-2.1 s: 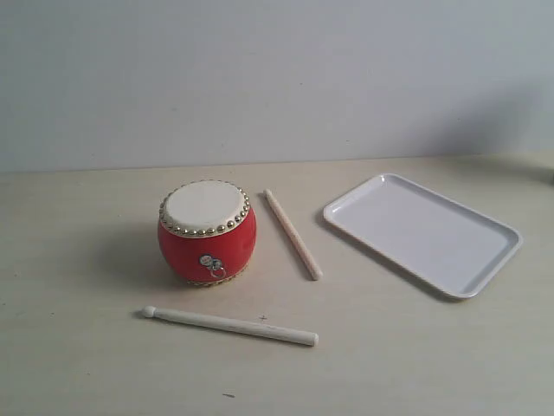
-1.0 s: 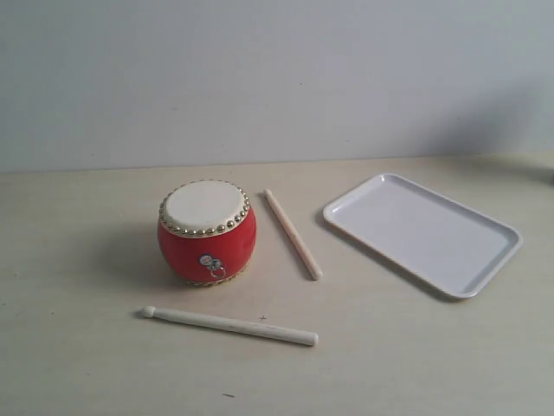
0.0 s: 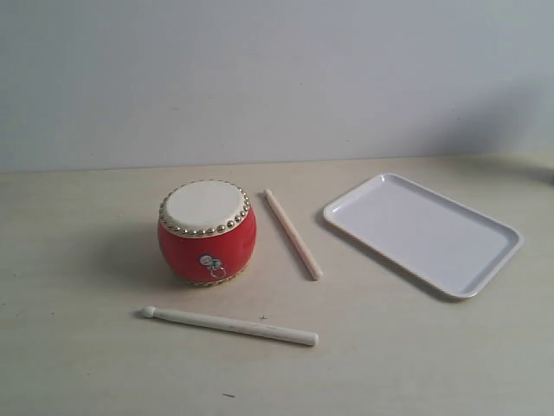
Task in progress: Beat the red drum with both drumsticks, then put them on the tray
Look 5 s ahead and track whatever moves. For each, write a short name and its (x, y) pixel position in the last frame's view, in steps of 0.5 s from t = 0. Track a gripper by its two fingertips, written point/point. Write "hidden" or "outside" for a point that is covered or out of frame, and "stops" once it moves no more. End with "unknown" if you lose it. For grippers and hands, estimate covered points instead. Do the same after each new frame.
wooden drumstick: (293, 235) (293, 235) (293, 235) (293, 235) (293, 235) (293, 235) (293, 235) (314, 223) (351, 200) (389, 178) (403, 179)
robot's right gripper: outside outside (415, 197)/(424, 196) (329, 240)/(353, 232) (309, 258)/(339, 248) (293, 263)/(322, 252) (296, 266)/(325, 254) (298, 273)/(324, 263) (315, 272)/(325, 268) (418, 233)/(432, 228) (428, 241)/(442, 235)

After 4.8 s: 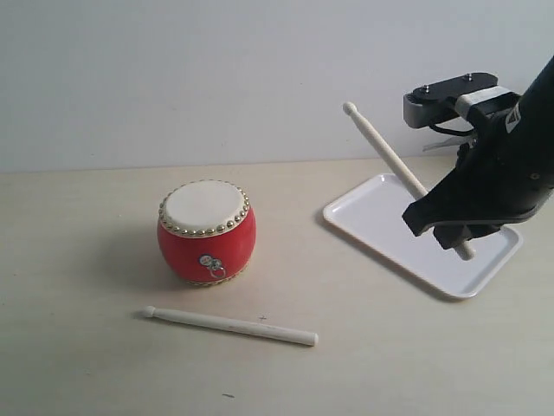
wooden drumstick: (409, 181) (396, 176) (390, 181) (387, 184) (384, 186) stops
wooden drumstick: (230, 326) (230, 326) (230, 326) (230, 326) (230, 326) (230, 326) (222, 316) (209, 301) (158, 334) (119, 362) (128, 365)
robot's left gripper: outside (62, 185)/(63, 186) (172, 300)/(172, 301) (223, 306)/(217, 327) (237, 311)/(230, 343) (227, 314)/(220, 345) (225, 321)/(223, 335) (205, 293)/(197, 308) (118, 328)/(101, 336) (127, 345)/(111, 353) (134, 352)/(110, 365)
robot's right gripper: (437, 245)/(452, 239) (427, 240)/(441, 234) (420, 245)/(434, 239) (419, 251)/(432, 245) stops

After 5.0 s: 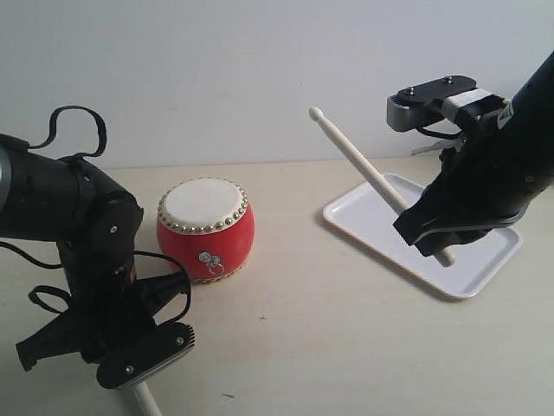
robot's left gripper: (134, 352)/(110, 365) (137, 326)/(117, 349) (94, 273)/(127, 273) (117, 390)/(149, 372) (134, 400)/(160, 375) (116, 414)/(176, 359) outside/(177, 370) outside/(179, 366) outside/(176, 373) outside/(178, 394) outside/(158, 413)

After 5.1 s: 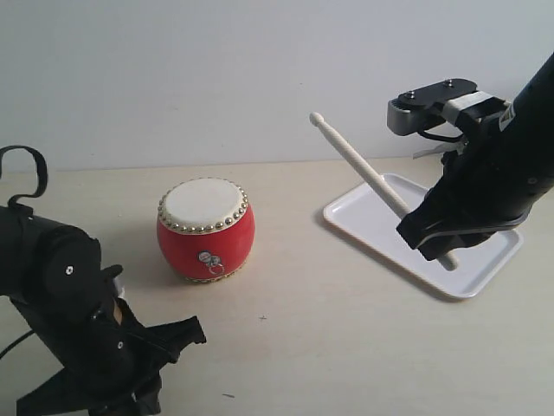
wooden drumstick: (385, 193) (364, 210) (305, 202) (270, 202) (252, 223) (257, 222) (262, 156) (252, 154) (238, 195) (254, 186) (288, 139)
wooden drumstick: (130, 362) (110, 297) (82, 252) (63, 241) (57, 239) (76, 235) (122, 230) (109, 210) (55, 132) (58, 140) (102, 223)
robot's left gripper: outside/(158, 408) (78, 340)/(95, 343) (43, 288)/(58, 292) (20, 280)/(34, 284) (22, 277)/(36, 281) (30, 269)/(44, 273) (94, 252)/(106, 257) (102, 269)/(114, 274) (5, 166)/(20, 170) (56, 195)/(68, 199) (80, 356)/(91, 361)
robot's right gripper: (419, 256)/(432, 249) (407, 268)/(419, 262) (340, 247)/(352, 243) (295, 253)/(307, 249) (285, 221)/(298, 216) (271, 226)/(284, 222) (284, 187)/(297, 183) (292, 188)/(305, 183) (249, 283)/(263, 280) (301, 199)/(315, 195) (317, 174)/(331, 172)

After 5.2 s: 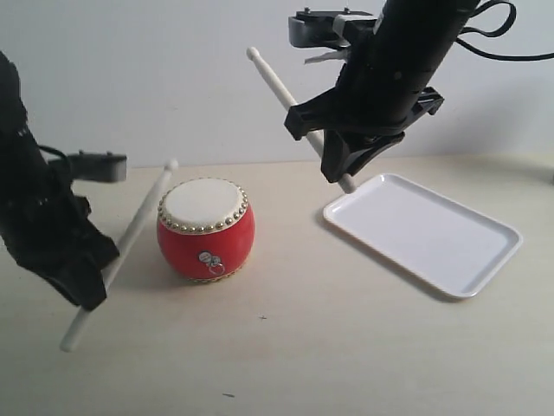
wooden drumstick: (301, 120) (398, 172) (465, 223) (461, 231) (456, 239) stops
wooden drumstick: (119, 257) (173, 178) (240, 154) (246, 157) (252, 160) (268, 167) (307, 188) (325, 215) (326, 232) (341, 231) (342, 231)
robot's left gripper: (87, 303)/(98, 308) (162, 234)/(174, 235) (220, 208)/(231, 210) (231, 214)/(242, 216) (231, 214)/(242, 216) (232, 215)/(243, 217) (302, 251)/(312, 252) (310, 259)/(320, 261) (310, 300)/(320, 303) (321, 288)/(331, 290) (321, 287)/(331, 289)
robot's right gripper: (327, 178)/(341, 176) (443, 219)/(458, 220) (458, 259)/(471, 265) (447, 281)/(459, 287) (439, 278)/(463, 291) (459, 210)/(489, 222) (387, 132)/(410, 159) (373, 156)/(390, 170) (346, 166)/(361, 175) (341, 167)/(356, 183) (327, 187)/(332, 193)

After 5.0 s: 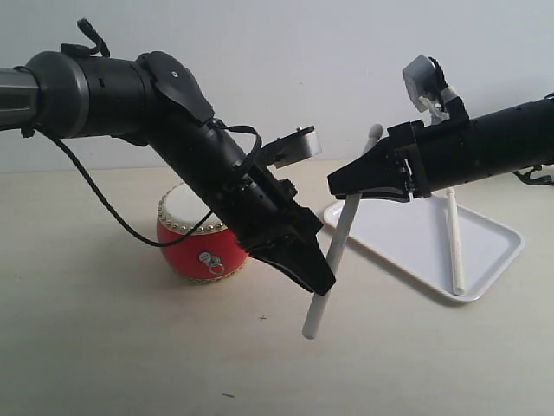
wooden drumstick: (342, 231) (367, 218) (411, 194) (427, 187) (439, 189) (451, 191) (441, 214) (432, 230) (423, 235) (407, 237) (407, 237)
robot's left gripper: (321, 287)/(331, 289) (309, 276)/(347, 286) (291, 228)/(322, 244) (299, 202)/(299, 203) (298, 203)/(299, 203) (298, 204)/(298, 204) (297, 206)/(298, 207) (299, 206)/(299, 206) (300, 205)/(301, 205) (292, 198)/(293, 199) (221, 175)/(221, 176)
robot's right gripper: (327, 187)/(332, 193) (342, 172)/(346, 178) (409, 165)/(415, 172) (412, 166)/(419, 172) (411, 181)/(417, 187) (443, 162)/(451, 167) (429, 186)/(438, 190) (419, 203)/(427, 207) (416, 200)/(432, 209) (446, 170)/(447, 170) (537, 118)/(537, 118)

